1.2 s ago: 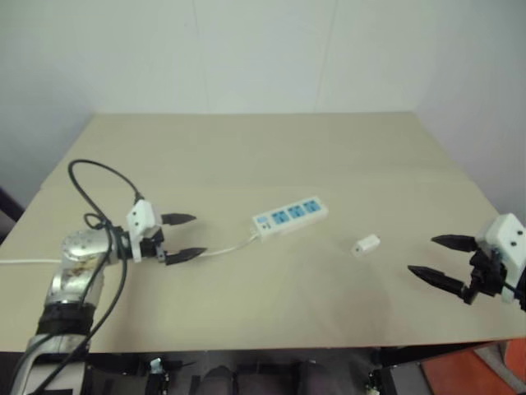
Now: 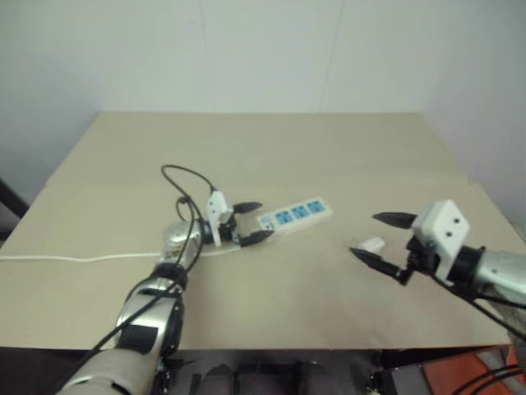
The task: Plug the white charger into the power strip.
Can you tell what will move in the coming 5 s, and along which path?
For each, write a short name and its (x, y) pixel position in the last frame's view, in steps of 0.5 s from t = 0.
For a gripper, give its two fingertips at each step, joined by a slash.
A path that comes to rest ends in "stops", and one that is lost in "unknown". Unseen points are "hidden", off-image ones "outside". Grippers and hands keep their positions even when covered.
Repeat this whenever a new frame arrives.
white power strip with blue sockets: (294, 217) (295, 217) (295, 218) (294, 220) (294, 222) (291, 253) (291, 259) (290, 260) stops
white charger: (372, 246) (372, 246) (372, 246) (372, 246) (372, 246) (366, 245) (365, 244) hidden hidden hidden (293, 216)
left gripper: (263, 205)/(275, 231) (265, 211)/(278, 235) (267, 214)/(282, 238) (268, 216)/(285, 239) (268, 218)/(283, 240) (264, 238)/(270, 266) (262, 243)/(268, 273) stops
right gripper: (372, 216)/(348, 248) (363, 217)/(338, 247) (363, 218)/(337, 246) (365, 221)/(338, 248) (367, 222)/(341, 250) (364, 218)/(362, 253) (354, 224)/(363, 266) (350, 228)/(365, 269) (355, 239)/(363, 261) (351, 230)/(357, 246) (298, 205)/(295, 218)

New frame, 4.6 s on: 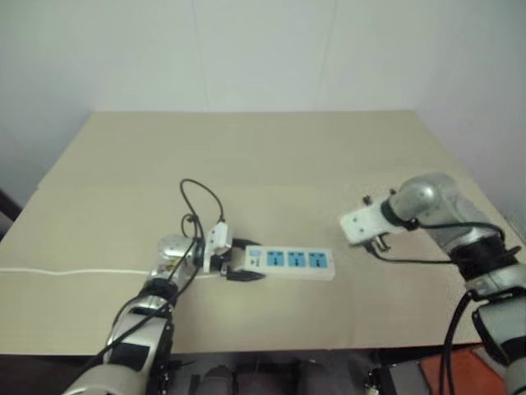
white charger: hidden (293, 216) (274, 231) (273, 236) (273, 240) (272, 243) (270, 246) (269, 249) stops
left gripper: (262, 245)/(266, 276) (261, 245)/(264, 276) (260, 244)/(264, 276) (259, 244)/(263, 276) (258, 244)/(263, 276) (258, 245)/(262, 276) (256, 246)/(260, 277) (254, 247)/(259, 277) (256, 248)/(258, 280) (237, 244)/(236, 279) (207, 240)/(205, 278)
right gripper: (349, 227)/(356, 243) (285, 200)/(280, 211) (266, 216)/(262, 227) (266, 221)/(262, 232) (266, 226)/(262, 237) (266, 229)/(261, 240) (263, 233)/(259, 245) (261, 235)/(259, 250) (268, 233)/(264, 259) (303, 231)/(298, 265) (357, 235)/(351, 272)

